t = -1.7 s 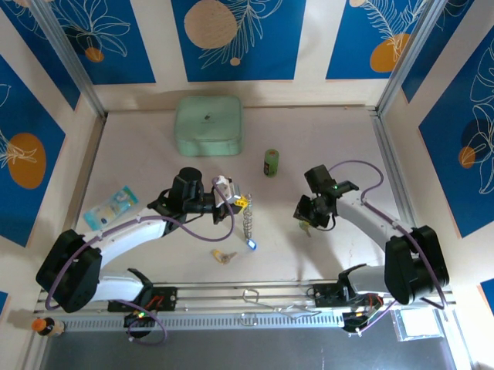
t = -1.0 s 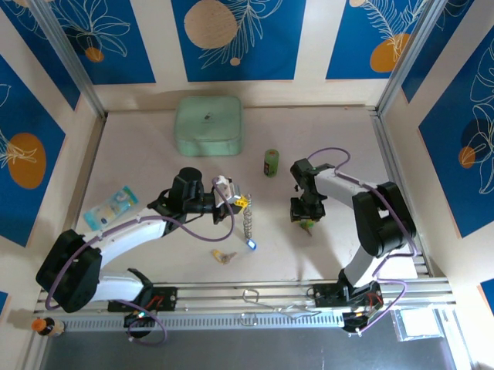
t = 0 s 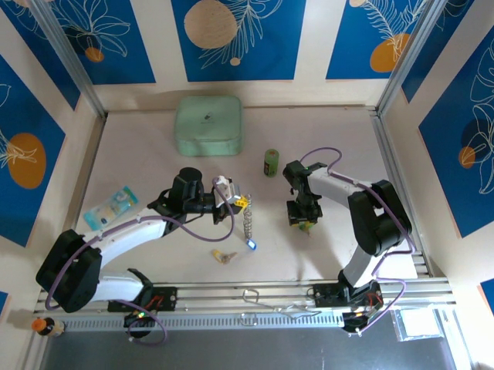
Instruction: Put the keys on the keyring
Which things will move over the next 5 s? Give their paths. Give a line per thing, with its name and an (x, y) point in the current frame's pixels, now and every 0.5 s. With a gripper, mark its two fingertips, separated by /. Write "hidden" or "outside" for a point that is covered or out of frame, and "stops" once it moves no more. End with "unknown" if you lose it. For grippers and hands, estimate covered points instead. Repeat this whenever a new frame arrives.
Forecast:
key with green tag: (306, 228) (305, 228) (304, 228) (303, 226) (301, 225) (299, 225) (299, 225) (299, 224) stops
robot's right gripper: (297, 225)/(307, 224) (299, 227)/(306, 227) (300, 227)/(304, 226) (300, 225)/(301, 225) (300, 223)/(300, 223) (293, 224)/(300, 223) (292, 221)/(297, 220) stops

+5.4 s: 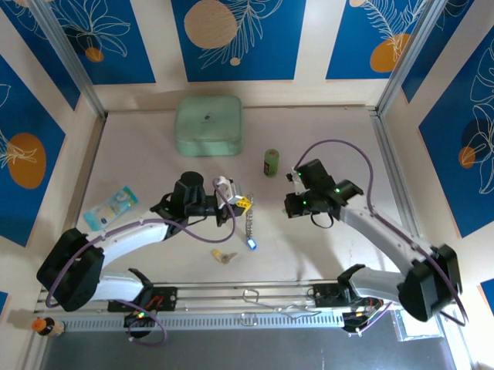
metal keyring with blue tag: (249, 221) (252, 223) (254, 226) (254, 227) (254, 227) (254, 226) (255, 226) stops
key with green tag: (286, 210) (272, 213) (261, 211) (258, 210) (258, 210) (258, 211) stops
robot's right gripper: (289, 207)/(289, 207) (273, 207)/(273, 207) (261, 207)/(261, 207) (260, 205)/(260, 205) (262, 204)/(263, 204) (261, 206)/(270, 201) (260, 223)/(265, 210) (262, 216)/(265, 209) stops

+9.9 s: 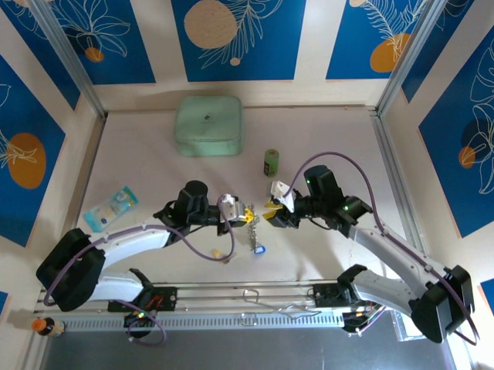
robot's left gripper: (252, 217)/(252, 217) (254, 214)/(254, 214) (254, 214)/(254, 214) (255, 214)/(255, 214) (255, 207)/(256, 217) (254, 215)/(254, 215) stops
robot's right gripper: (264, 216)/(266, 207) (261, 216)/(263, 212) (261, 215)/(261, 215) (258, 217)/(259, 211) (259, 216)/(259, 215) (257, 214)/(258, 214) (261, 217)/(263, 210) (262, 216)/(263, 210) (263, 216)/(263, 216) (261, 218)/(262, 212) (259, 215)/(259, 215)

